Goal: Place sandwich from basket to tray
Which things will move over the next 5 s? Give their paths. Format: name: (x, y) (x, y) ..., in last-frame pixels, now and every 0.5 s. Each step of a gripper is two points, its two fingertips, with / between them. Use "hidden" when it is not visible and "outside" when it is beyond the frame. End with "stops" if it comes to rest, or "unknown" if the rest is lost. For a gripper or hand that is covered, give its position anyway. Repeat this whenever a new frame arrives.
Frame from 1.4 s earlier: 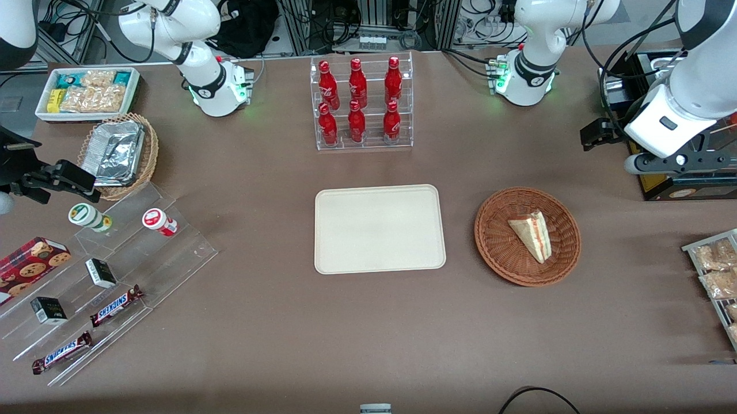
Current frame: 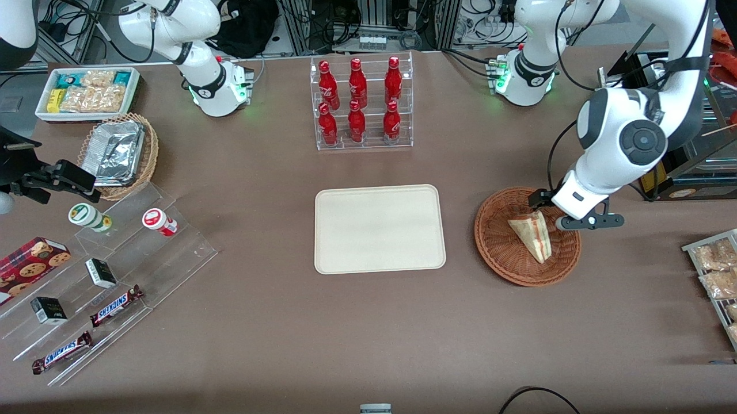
triangular sandwich: (533, 235) (533, 235) (533, 235) (533, 235) (522, 227) (478, 225) (415, 226) (386, 231) (379, 235) stops
gripper: (543, 205)/(580, 202) (539, 216)/(569, 202) (531, 225)/(556, 208) (536, 226)/(548, 218) (538, 210)/(544, 208) (480, 203)/(485, 202) (420, 204)/(425, 203) (389, 212)/(394, 211) (383, 216)/(387, 215) (375, 224)/(395, 219) (391, 216)/(424, 205)

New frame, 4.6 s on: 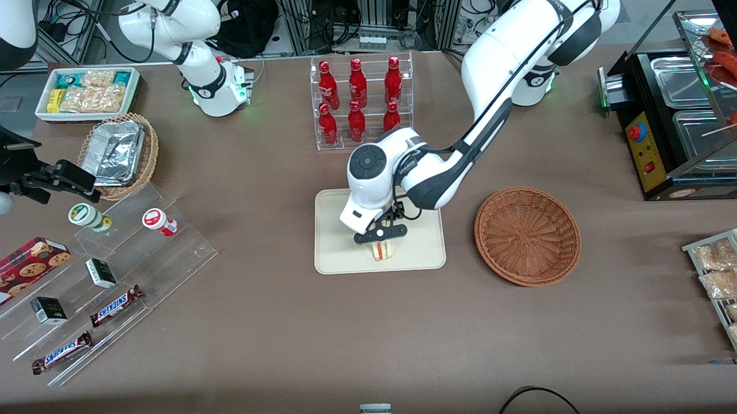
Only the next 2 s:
gripper: (372, 224)/(397, 219) (402, 219)/(436, 207) (456, 228)/(493, 215) (494, 213)/(533, 201) (542, 171)/(587, 166)

